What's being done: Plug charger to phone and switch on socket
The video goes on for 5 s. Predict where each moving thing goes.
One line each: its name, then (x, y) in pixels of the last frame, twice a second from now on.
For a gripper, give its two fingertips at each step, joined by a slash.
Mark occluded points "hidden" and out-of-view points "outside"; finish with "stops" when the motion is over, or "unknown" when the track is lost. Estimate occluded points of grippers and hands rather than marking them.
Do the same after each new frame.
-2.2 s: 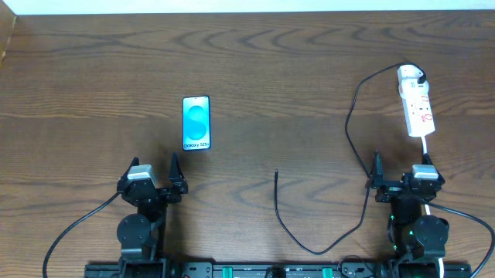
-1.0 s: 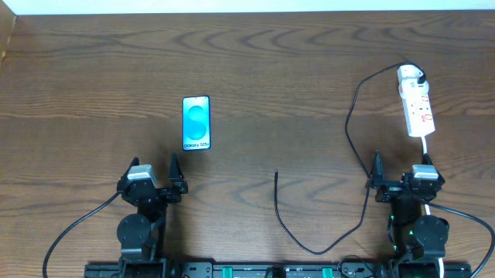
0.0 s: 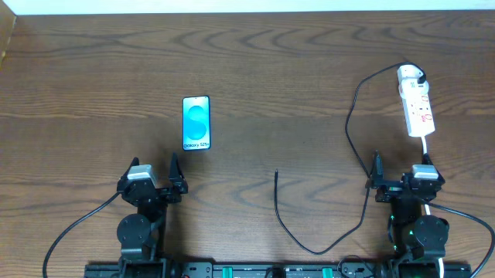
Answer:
robot's left gripper: (140, 158)/(175, 155) (139, 158)/(175, 155) (140, 158)/(175, 155) (140, 158)/(175, 155) (140, 158)/(175, 155) (140, 158)/(175, 155) (131, 154)/(169, 150) (120, 105)/(161, 101) (135, 87)/(172, 84) (151, 99)/(184, 96) (168, 109)/(204, 108)

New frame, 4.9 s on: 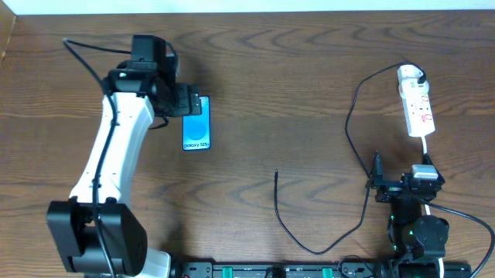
robot's left gripper: (162, 106)/(200, 105) (173, 120)/(208, 118) (180, 123)/(213, 121) (182, 126)/(214, 123) (181, 124)/(213, 123) (183, 124)/(215, 123) (183, 123)/(215, 122) (185, 123)/(212, 122) (187, 123)/(210, 122) (182, 123)/(214, 122) (186, 123)/(210, 122)

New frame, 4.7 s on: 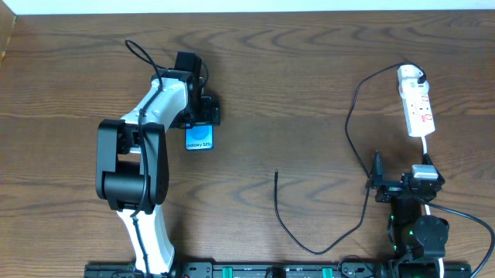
blue-screen smartphone: (199, 123) (197, 123) (196, 124) (196, 124) (196, 124) (201, 118) (232, 116) (258, 112) (261, 104) stops
robot's left gripper: (182, 123)/(214, 122) (186, 123)/(210, 122) (187, 123)/(210, 122) (187, 123)/(210, 122) (186, 125)/(210, 124) (191, 118)/(215, 117) (237, 121)/(252, 104) (256, 120)/(262, 92) stops

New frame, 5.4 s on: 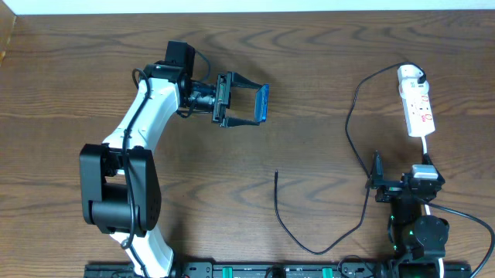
blue-screen smartphone: (262, 103) (261, 105) (257, 105) (253, 101) (252, 98) (252, 97) (252, 97) (250, 96) (248, 95) (254, 98) (262, 102)
robot's left gripper: (259, 119)/(263, 89) (259, 119)/(263, 89) (253, 116)/(260, 89) (248, 107)/(257, 84) (247, 102)/(257, 80) (247, 101)/(257, 79) (247, 101)/(257, 79) (247, 101)/(257, 79) (243, 102)/(252, 78) (252, 107)/(261, 82) (263, 112)/(273, 88)
robot's right gripper: (377, 154)/(421, 155) (377, 154)/(421, 155) (377, 154)/(421, 155) (377, 154)/(421, 155) (382, 147)/(429, 148) (389, 140)/(439, 141) (356, 99)/(396, 92) (318, 73)/(336, 66) (281, 91)/(297, 87) (268, 102)/(289, 101) (265, 105)/(290, 105)

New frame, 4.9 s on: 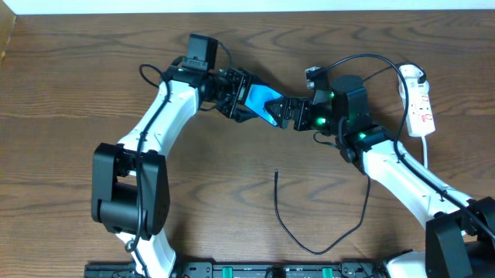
blue-screen smartphone: (261, 101) (267, 104) (268, 105) (271, 106) (273, 107) (275, 107) (286, 98) (318, 73) (302, 54) (291, 55) (288, 58)
robot's left gripper: (260, 111)/(269, 86) (268, 115)/(278, 90) (268, 115)/(277, 90) (269, 116)/(278, 91) (270, 117)/(279, 92) (272, 113)/(280, 92) (273, 115)/(285, 80) (281, 78)/(293, 45) (276, 61)/(285, 27) (277, 53)/(284, 26) (280, 45)/(283, 35)
robot's right gripper: (266, 105)/(290, 105) (269, 105)/(290, 105) (272, 106)/(290, 106) (269, 110)/(284, 109) (274, 109)/(281, 109) (279, 109)/(279, 109) (293, 97)/(293, 97) (324, 70)/(324, 70) (312, 53)/(312, 53) (295, 60)/(295, 60) (292, 62)/(292, 62)

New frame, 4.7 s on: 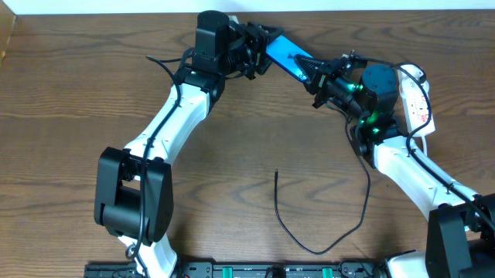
blue-screen smartphone: (288, 57) (287, 58) (281, 56) (220, 53) (200, 57) stops
robot's left gripper: (278, 48)/(282, 31) (283, 41)/(283, 40) (280, 41)/(280, 40) (213, 32)/(213, 31) (204, 40)/(204, 39) stops
robot's right gripper: (295, 60)/(295, 60) (292, 61)/(292, 61) (289, 49)/(281, 80) (300, 57)/(300, 78) (277, 98)/(295, 117) (262, 150)/(297, 157) (258, 172)/(292, 178) (272, 184)/(285, 187) (273, 184)/(284, 187) (277, 183)/(281, 184) (279, 184)/(279, 184)

